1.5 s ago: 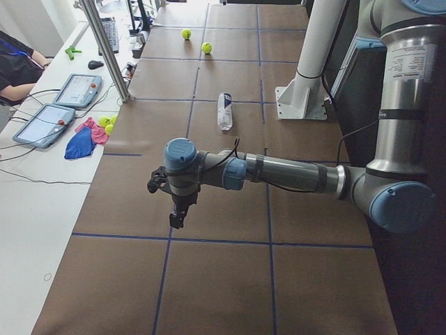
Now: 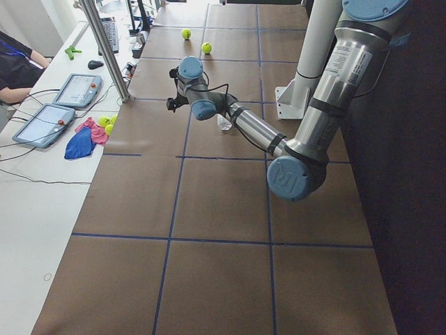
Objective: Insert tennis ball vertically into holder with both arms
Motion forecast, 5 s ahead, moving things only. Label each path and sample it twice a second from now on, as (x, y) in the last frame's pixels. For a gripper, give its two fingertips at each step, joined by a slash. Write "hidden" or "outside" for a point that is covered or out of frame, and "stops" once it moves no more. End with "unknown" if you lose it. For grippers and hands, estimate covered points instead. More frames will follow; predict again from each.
clear tennis ball can: (224, 111) (224, 111) (224, 111) (224, 111) (224, 111) (224, 111) (225, 111) (225, 111) (224, 109) (219, 98) (212, 75)
robot's left gripper: (175, 112)/(194, 108) (197, 94)/(214, 92) (212, 87)/(227, 87) (217, 91)/(232, 93) (218, 97)/(233, 98) (219, 100)/(234, 101) (218, 102)/(233, 104) (218, 104)/(232, 105) (218, 103)/(231, 104) (212, 88)/(224, 90) (204, 61)/(217, 62)

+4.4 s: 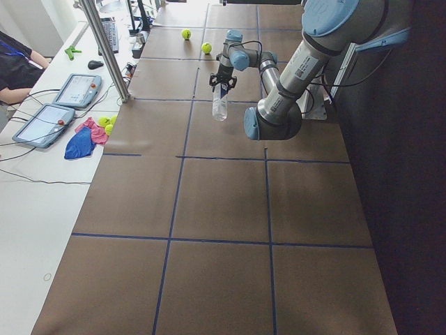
clear tennis ball can: (220, 102) (214, 79) (210, 68) (209, 64) (211, 68) (213, 77) (216, 86) stops
robot's left gripper: (214, 93)/(226, 94) (205, 66)/(218, 67) (202, 44)/(215, 42) (204, 43)/(217, 40) (200, 63)/(214, 60) (206, 72)/(219, 68) (205, 75)/(220, 71) stops
robot's right gripper: (225, 7)/(223, 2) (224, 7)/(222, 2) (220, 6)/(218, 0) (219, 6)/(217, 0) (219, 5)/(217, 0) (219, 6)/(217, 0) (218, 6)/(216, 0) (213, 10)/(209, 5) (207, 23)/(204, 17) (206, 38)/(201, 32) (207, 46)/(202, 40)

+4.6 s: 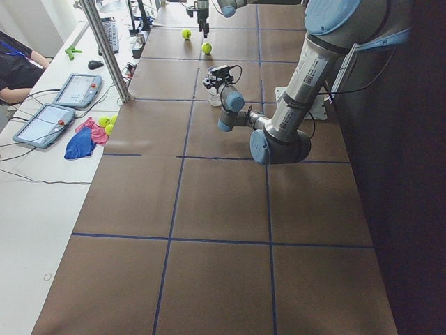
yellow tennis ball: (206, 47) (206, 47) (206, 47) (203, 47) (204, 47) (207, 45) (209, 44) (213, 52) (215, 63) (216, 80) (217, 97)
robot's right gripper: (206, 40)/(201, 34) (208, 47)/(203, 41) (211, 52)/(205, 46) (208, 54)/(204, 50) (201, 52)/(198, 48) (203, 47)/(201, 42) (210, 50)/(210, 45) (217, 60)/(218, 54) (216, 68)/(218, 62) stops

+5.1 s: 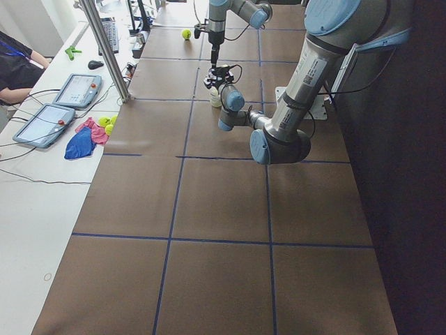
robot's right gripper: (214, 70)/(216, 60) (206, 60)/(206, 50) (196, 41)/(194, 32) (192, 27)/(187, 20) (188, 28)/(182, 22) (189, 32)/(183, 25) (191, 37)/(185, 30) (190, 39)/(184, 32) (186, 38)/(182, 33) (182, 35)/(179, 30) (193, 34)/(191, 29)

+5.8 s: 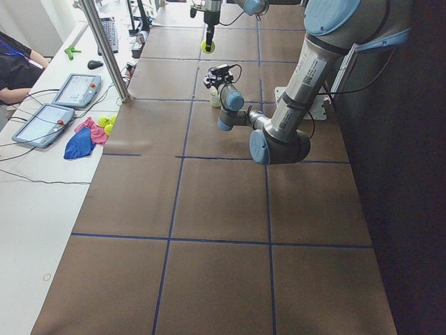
yellow tennis ball: (208, 46) (211, 62) (214, 78) (217, 89) stops
robot's left gripper: (207, 76)/(221, 72) (207, 76)/(221, 72) (207, 76)/(221, 71) (207, 76)/(221, 71) (206, 75)/(220, 71) (203, 67)/(219, 62) (191, 70)/(206, 64) (170, 84)/(185, 79) (147, 111)/(162, 102) (130, 139)/(147, 128) (133, 180)/(147, 163)
robot's right gripper: (209, 53)/(211, 48) (212, 61)/(213, 55) (214, 66)/(216, 60) (215, 67)/(216, 58) (212, 62)/(212, 53) (202, 46)/(201, 38) (196, 30)/(193, 21) (199, 13)/(194, 7) (209, 3)/outside (221, 3)/outside (223, 4)/outside

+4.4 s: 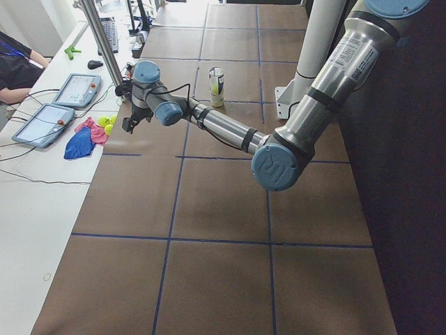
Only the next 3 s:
robot's left gripper: (132, 133)/(149, 122) (130, 170)/(146, 155) (159, 216)/(170, 195) (183, 230)/(190, 207) (198, 238)/(204, 215) (202, 241)/(207, 218) (202, 242)/(207, 218)

